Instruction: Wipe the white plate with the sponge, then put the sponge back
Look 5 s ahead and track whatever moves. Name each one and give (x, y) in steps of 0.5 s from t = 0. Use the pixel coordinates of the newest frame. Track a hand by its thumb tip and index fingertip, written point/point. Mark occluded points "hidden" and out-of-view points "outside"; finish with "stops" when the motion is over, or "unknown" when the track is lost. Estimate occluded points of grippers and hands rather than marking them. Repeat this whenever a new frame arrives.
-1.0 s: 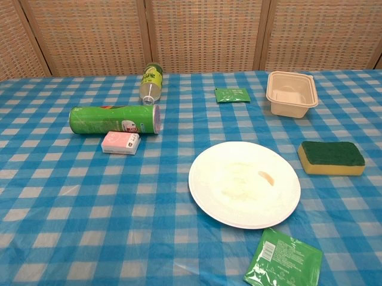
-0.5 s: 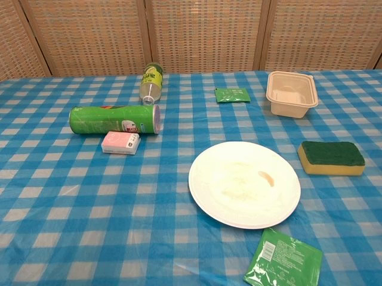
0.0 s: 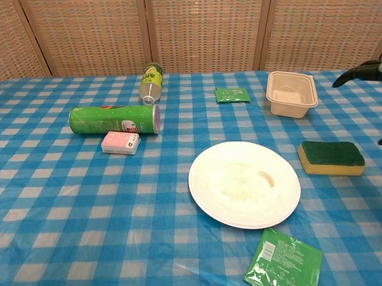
yellow and green sponge: (331, 159) (331, 159) (331, 158) (338, 155) (303, 138) (259, 160) (253, 176) (257, 180) (256, 172) (259, 175) (259, 179)
five-fingered robot hand: (379, 143)/(334, 86) (316, 165)/(282, 126) (321, 172)/(293, 140) (324, 168)/(305, 143) (289, 146)/(274, 119) (246, 167)/(230, 139) (240, 186)/(223, 158) (244, 191)/(227, 164) (243, 181)/(227, 155) (245, 185)/(230, 159) (244, 190)/(230, 163)

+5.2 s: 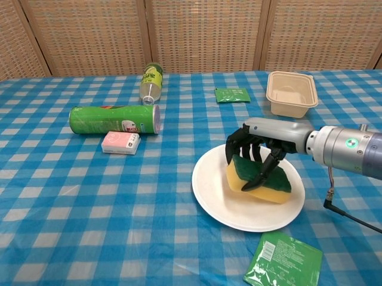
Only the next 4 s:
yellow and green sponge: (258, 179) (255, 166) (257, 175) (248, 157) (254, 168) (261, 181) (266, 152) (301, 132) (311, 148)
white plate: (248, 187) (244, 185) (247, 186) (238, 187) (238, 187) (249, 191) (242, 189) stops
five-fingered robot hand: (243, 189)/(229, 163) (241, 174)/(228, 148) (241, 187)/(229, 160) (232, 164)/(223, 136) (238, 172)/(230, 145) (244, 189)/(235, 162) (249, 159)/(241, 131) (288, 143)/(273, 114) (307, 161)/(280, 122)

